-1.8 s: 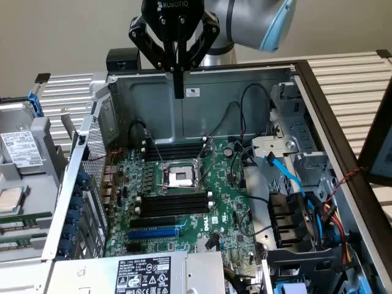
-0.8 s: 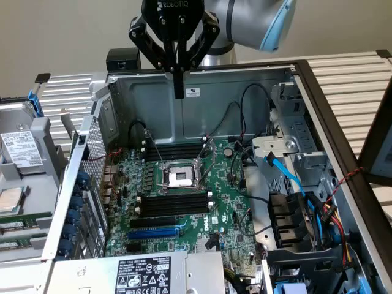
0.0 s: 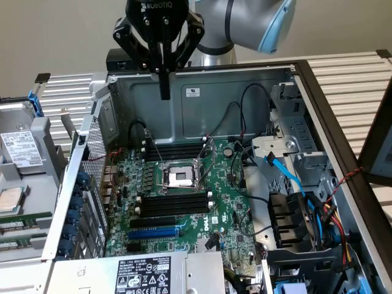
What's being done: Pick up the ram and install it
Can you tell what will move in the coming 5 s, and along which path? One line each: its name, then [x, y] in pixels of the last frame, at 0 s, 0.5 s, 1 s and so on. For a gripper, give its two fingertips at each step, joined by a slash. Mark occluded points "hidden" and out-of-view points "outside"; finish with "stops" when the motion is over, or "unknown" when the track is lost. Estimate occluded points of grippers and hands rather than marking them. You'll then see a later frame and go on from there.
black Robotiq gripper: [163, 99]/[168, 99] [149, 100]/[154, 100] [134, 101]/[139, 101] [120, 103]/[125, 103] [106, 105]/[111, 105] [92, 107]/[96, 107] [76, 111]/[81, 111] [62, 114]/[67, 114] [50, 117]/[55, 117] [36, 119]/[41, 119] [23, 120]/[28, 120]

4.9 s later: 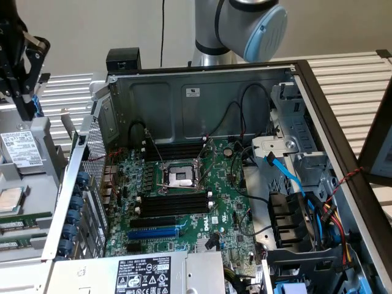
black Robotiq gripper: [25, 120]/[30, 120] [14, 121]/[19, 121] [6, 122]/[11, 122] [3, 123]/[7, 123] outside outside outside outside outside outside outside

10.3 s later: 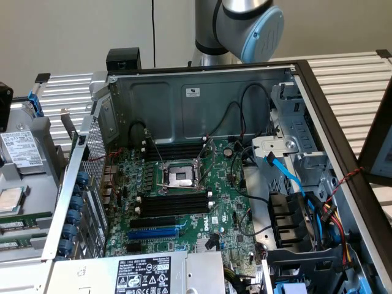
black Robotiq gripper: [0, 170]/[2, 165] [0, 174]/[6, 167] [0, 179]/[8, 171] [0, 185]/[7, 175] [0, 187]/[6, 176] [0, 188]/[6, 178] [0, 190]/[6, 179] [0, 192]/[5, 180] [0, 194]/[5, 182] [0, 195]/[5, 183] [0, 198]/[5, 186]

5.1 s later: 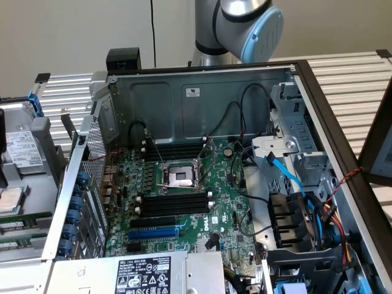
black Robotiq gripper: [0, 199]/[6, 187] [1, 203]/[7, 190] [2, 207]/[8, 194] [4, 211]/[10, 198] [6, 216]/[11, 203] [8, 221]/[13, 207] [10, 226]/[15, 212] [12, 229]/[18, 216] [14, 232]/[20, 220] [15, 235]/[21, 223] [17, 237]/[22, 226]

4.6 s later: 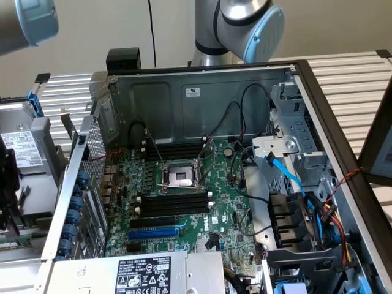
black Robotiq gripper: [15, 236]/[21, 224] [17, 238]/[22, 226] [19, 240]/[23, 228] [20, 241]/[24, 231] [22, 243]/[25, 234] [23, 244]/[25, 236] stops

